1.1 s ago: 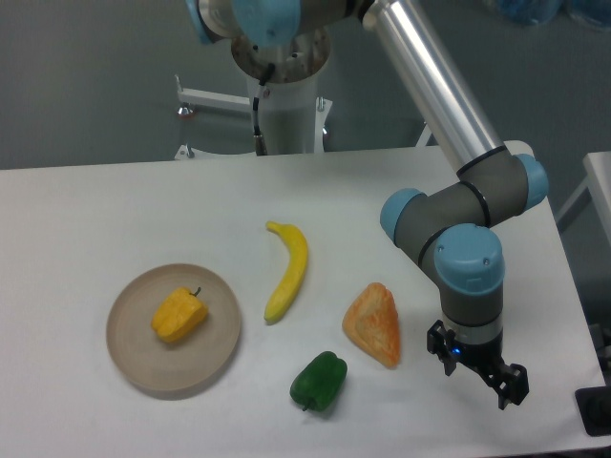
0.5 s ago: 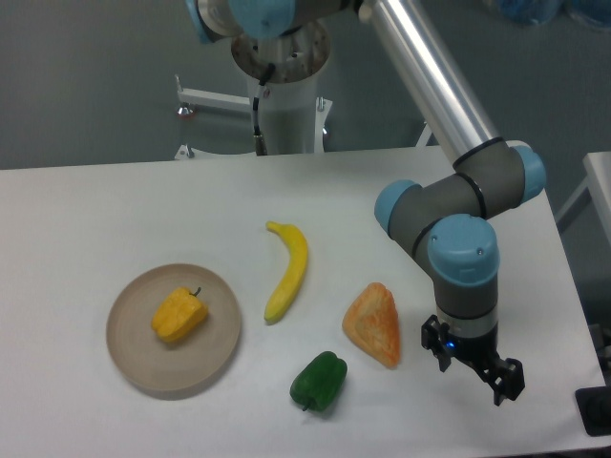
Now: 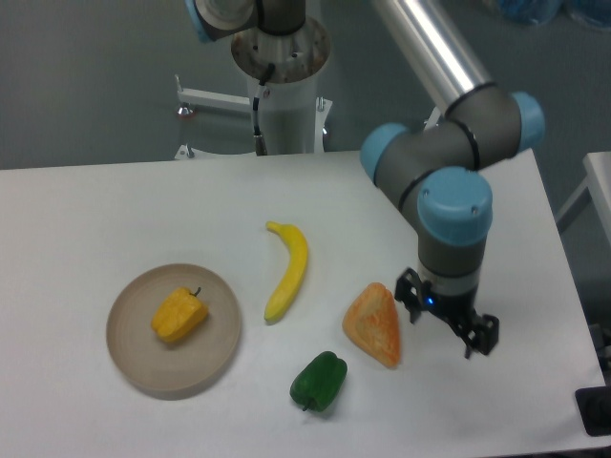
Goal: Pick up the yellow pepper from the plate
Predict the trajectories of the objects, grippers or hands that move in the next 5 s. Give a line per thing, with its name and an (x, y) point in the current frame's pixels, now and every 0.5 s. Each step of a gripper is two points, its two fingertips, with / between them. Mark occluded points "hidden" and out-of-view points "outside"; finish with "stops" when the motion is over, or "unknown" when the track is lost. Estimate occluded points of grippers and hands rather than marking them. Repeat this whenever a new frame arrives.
yellow bell pepper: (180, 315) (180, 315) (180, 315) (180, 315) (180, 315) (180, 315) (180, 315) (180, 315) (184, 316) (231, 302) (313, 283)
gripper: (476, 356)/(425, 324) (345, 309)/(294, 282) (266, 299)/(218, 277) (224, 294)/(177, 271) (204, 306)/(160, 281) (205, 308)/(163, 281) (205, 310)/(163, 284) (203, 311)/(175, 292) (199, 310)/(177, 296) (238, 298)/(215, 284) (341, 272)/(317, 258)

